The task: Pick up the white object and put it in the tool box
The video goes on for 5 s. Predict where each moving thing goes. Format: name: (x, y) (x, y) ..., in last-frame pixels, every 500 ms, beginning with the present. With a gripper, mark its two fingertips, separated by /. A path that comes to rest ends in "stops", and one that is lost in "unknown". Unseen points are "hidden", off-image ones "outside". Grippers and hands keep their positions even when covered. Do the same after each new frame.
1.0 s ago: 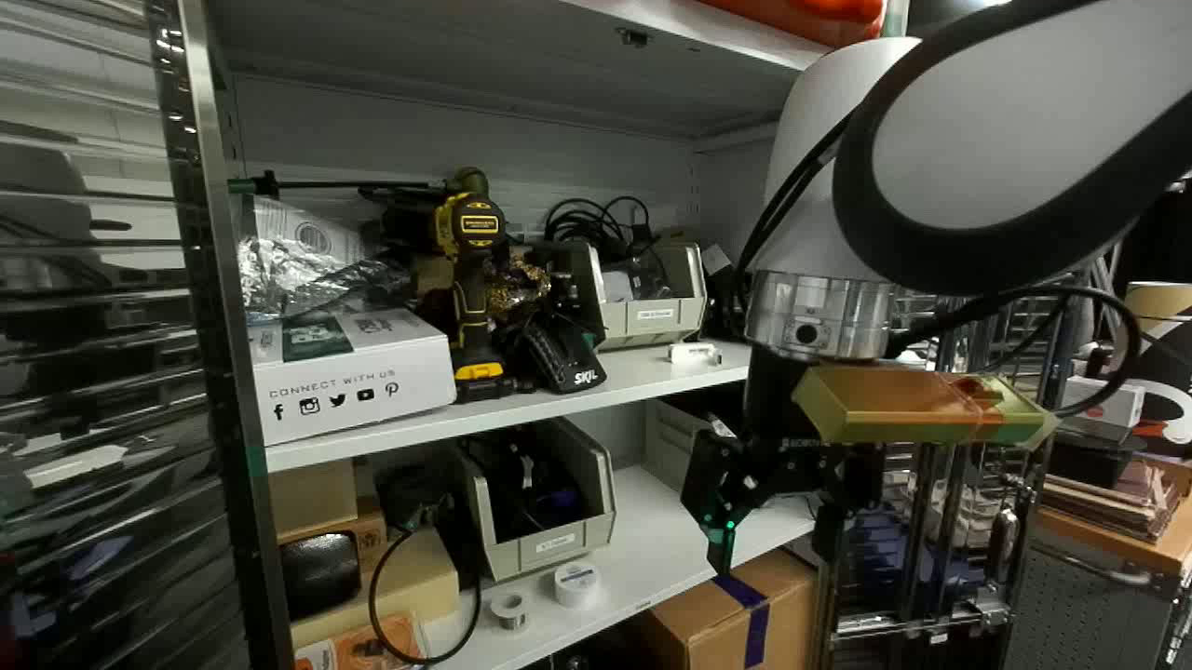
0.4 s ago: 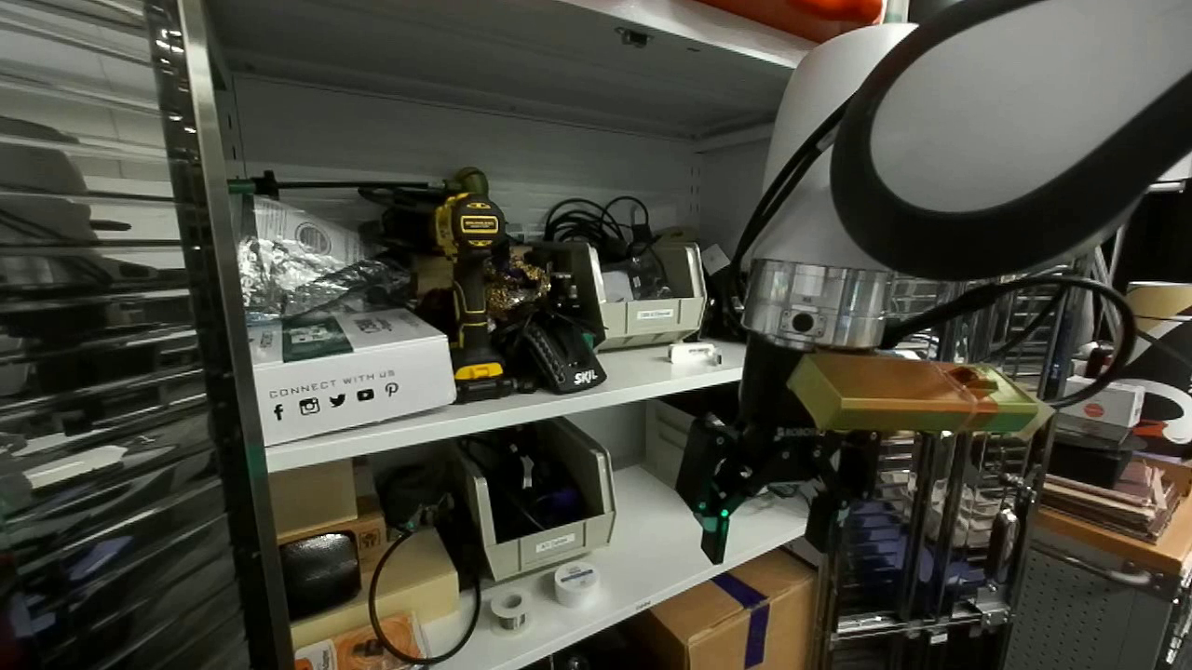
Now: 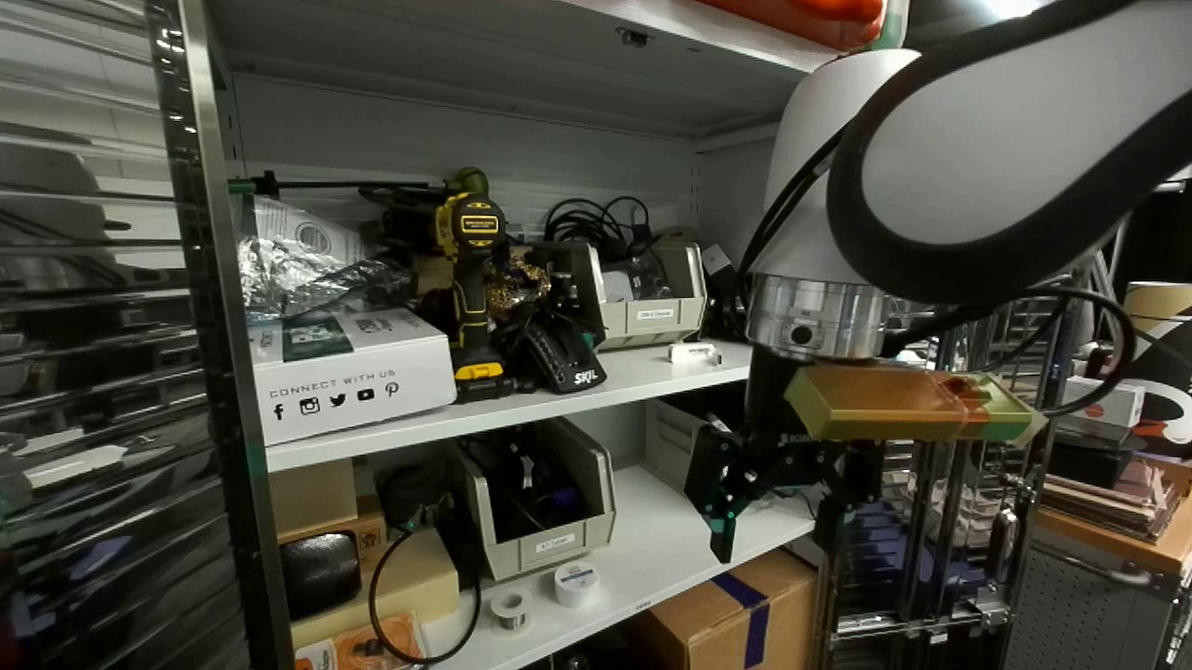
small white plug adapter: (693, 354) (693, 354) (693, 354) (693, 354) (693, 354) (693, 354) (693, 354) (693, 354) (691, 351) (691, 331) (667, 289)
gripper: (817, 544)/(722, 553) (799, 485)/(715, 480) (764, 408)/(693, 394) (722, 375)/(666, 350) (711, 355)/(664, 329) (715, 359)/(670, 336) (707, 355)/(665, 334) (695, 368)/(671, 358) (687, 364)/(675, 360) (685, 342)/(672, 338) (696, 276)/(682, 270)

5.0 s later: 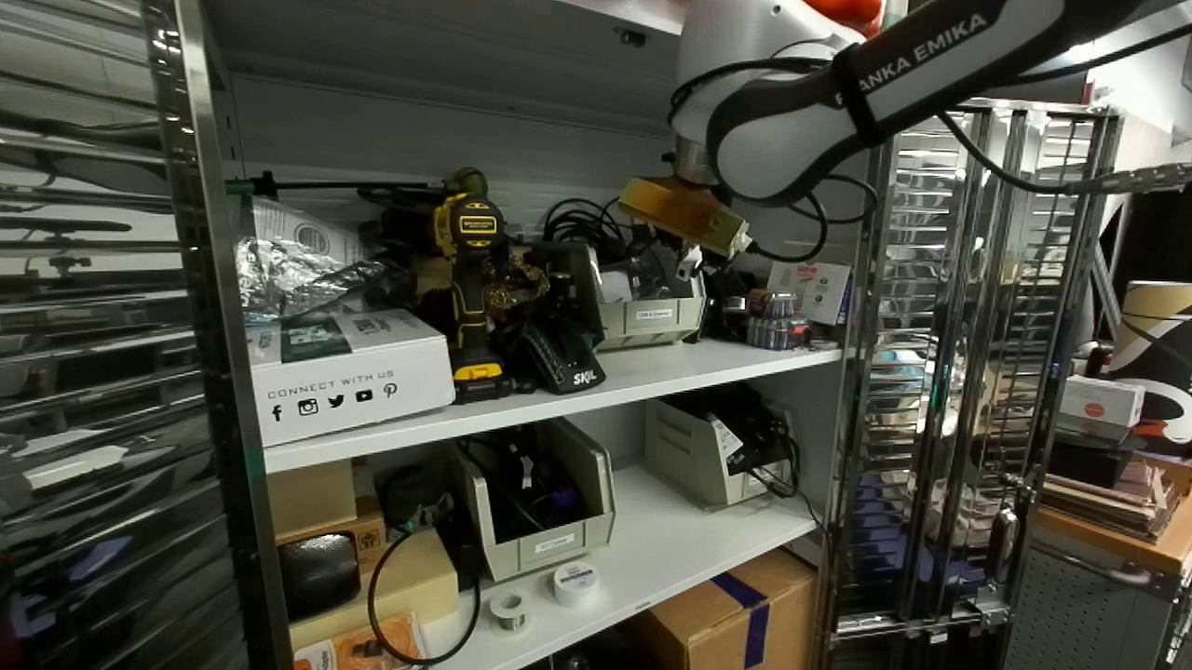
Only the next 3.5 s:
small white plug adapter: (667, 289) hidden hidden (628, 290) stops
gripper: (696, 276)/(682, 270) (674, 281)/(664, 273) (647, 253)/(638, 244) (650, 268)/(626, 244) (657, 285)/(621, 249) (682, 279)/(633, 245) (736, 326)/(666, 294) (872, 285)/(775, 259)

